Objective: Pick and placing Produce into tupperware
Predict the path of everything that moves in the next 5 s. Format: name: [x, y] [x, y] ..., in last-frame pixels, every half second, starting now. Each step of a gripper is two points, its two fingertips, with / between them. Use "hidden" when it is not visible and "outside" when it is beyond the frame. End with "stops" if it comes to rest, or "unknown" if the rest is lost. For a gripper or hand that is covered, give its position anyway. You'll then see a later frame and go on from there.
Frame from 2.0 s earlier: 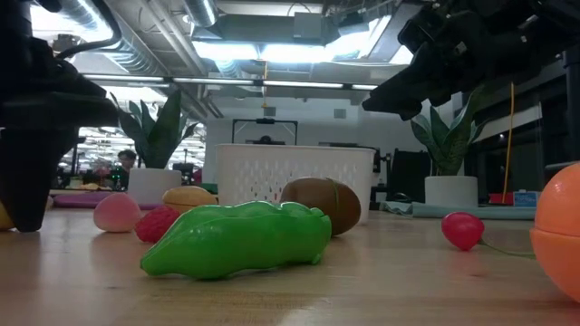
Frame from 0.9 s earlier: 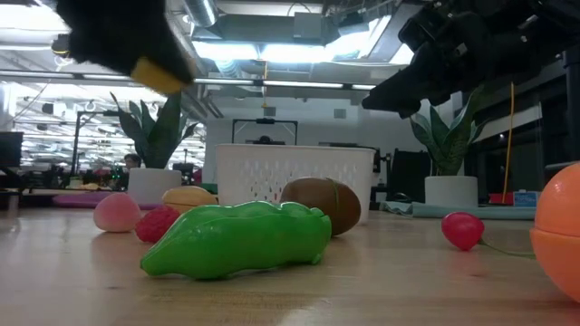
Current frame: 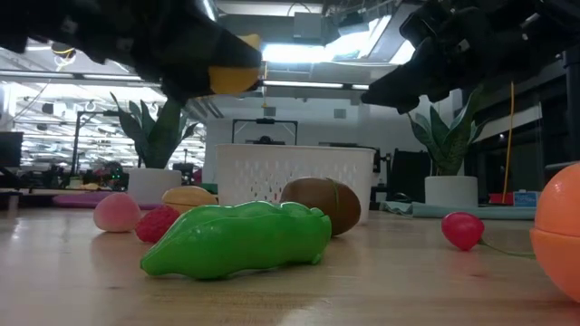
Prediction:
yellow toy produce: [234, 66] [256, 82] [260, 95] [264, 107] [268, 120] [277, 137] [268, 124] [270, 133] [261, 171] [256, 185] [253, 189]
robot's left gripper: [259, 81]/[261, 62] [277, 95]/[279, 82] [286, 115]/[289, 106] [285, 123]/[286, 114] [283, 130]/[283, 119] [287, 152]/[287, 145] [275, 138]/[274, 132] [276, 148]/[275, 143] [275, 175]/[275, 172] [275, 178]/[274, 176] [271, 179]/[270, 177]
robot's right gripper: [369, 89]/[360, 98] [362, 74]/[355, 84] [355, 81]/[352, 89] [349, 111]/[348, 117] [348, 108]/[347, 114] [348, 109]/[347, 114] [350, 114]/[348, 118] [350, 114]/[348, 119] [351, 117]/[349, 121] stops

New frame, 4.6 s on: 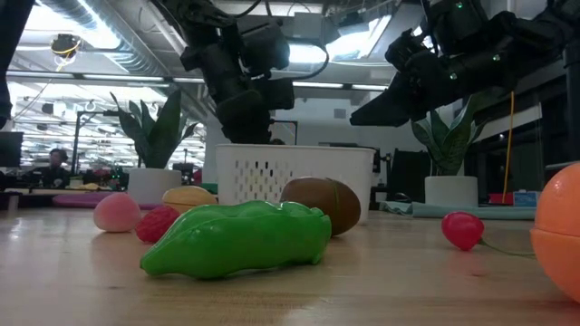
robot's left gripper: [273, 179]/[272, 177] [272, 171]/[271, 168] [268, 109]/[265, 99] [207, 69]/[195, 52] [184, 83]/[171, 68] [182, 80]/[168, 64] [173, 73]/[153, 54] [162, 65]/[136, 43] [167, 67]/[143, 48] stops
robot's right gripper: [351, 118]/[349, 122] [351, 118]/[350, 123] [349, 109]/[347, 115] [359, 90]/[356, 97] [418, 88]/[408, 97] [442, 74]/[432, 87] [471, 84]/[460, 95] [479, 74]/[474, 89] [496, 125]/[489, 133] [490, 169]/[482, 169] [476, 164]/[471, 167]

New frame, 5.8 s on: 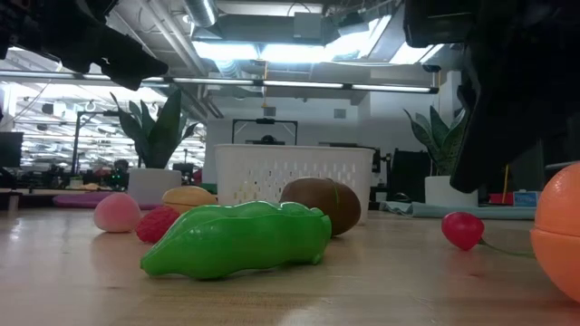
red toy cherry: [463, 231] [463, 231] [463, 231] [463, 231] [463, 231] [455, 227] [414, 196] [388, 128] [384, 79] [375, 59] [364, 57]
robot's right gripper: [459, 191]/[457, 190] [455, 235]/[455, 227] [449, 258]/[450, 249] [447, 258]/[447, 252] [449, 259]/[448, 254] [443, 245]/[443, 241] [392, 213]/[395, 213] [371, 120]/[373, 125] [369, 79]/[367, 88] [363, 54]/[361, 63] [353, 49]/[352, 58]

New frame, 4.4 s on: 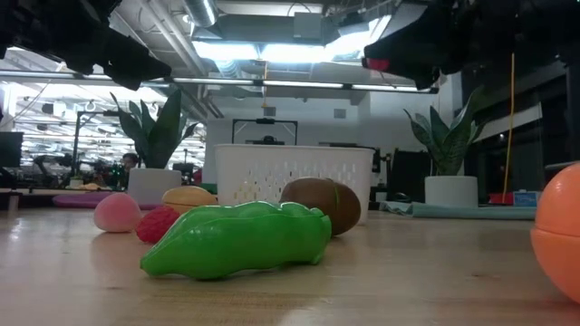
red toy cherry: [377, 60] [369, 54] [346, 66] [310, 84] [290, 100] [290, 114] [293, 123] [297, 133] [291, 156] hidden hidden
robot's right gripper: [364, 53]/[362, 62] [357, 47]/[355, 56] [333, 62]/[333, 70] [288, 81]/[290, 87] [282, 93]/[284, 99] [275, 123]/[278, 128] [288, 131]/[290, 135] [287, 135]/[288, 138] [276, 161]/[278, 163] [274, 168]/[276, 169] [273, 156]/[277, 159]

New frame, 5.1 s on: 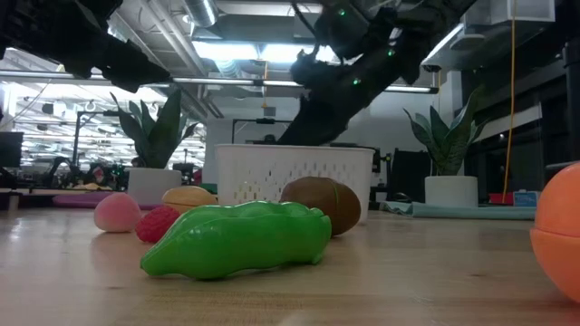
robot's left gripper: [168, 75]/[146, 61] [168, 76]/[147, 61] [182, 106]/[170, 94] [191, 126]/[181, 117] [195, 136]/[186, 129] [193, 141]/[185, 134] [184, 191]/[172, 190] [184, 192]/[173, 191] [188, 189]/[178, 187] [188, 188]/[172, 184] [197, 182]/[181, 177]
robot's right gripper: [278, 148]/[282, 153] [312, 118]/[313, 124] [344, 83]/[342, 92] [341, 91]/[341, 99] [342, 95]/[342, 103] [342, 97]/[342, 104] stops

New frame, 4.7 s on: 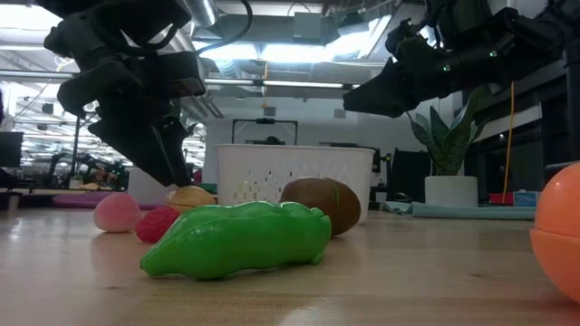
tan toy potato: [190, 203] [190, 203] [190, 203] [190, 203] [192, 203] [194, 203] [194, 174] [193, 138] [191, 101] [201, 85] [206, 69]
robot's left gripper: [189, 188]/[172, 184] [201, 180]/[186, 176] [195, 211]/[177, 219] [202, 211]/[186, 219] [204, 210]/[193, 215] [201, 212]/[193, 215] [198, 212]/[192, 215] [192, 166]/[184, 160] [195, 107]/[186, 93] [215, 89]/[207, 76] [217, 77]/[209, 63]
robot's right gripper: [343, 100]/[343, 107] [343, 100]/[343, 107] [343, 100]/[343, 107] [343, 100]/[343, 107] [343, 100]/[343, 107] [343, 100]/[343, 107] [343, 100]/[343, 108] [343, 101]/[344, 109] [344, 101]/[344, 109] [344, 97]/[343, 106] [362, 86]/[355, 97]

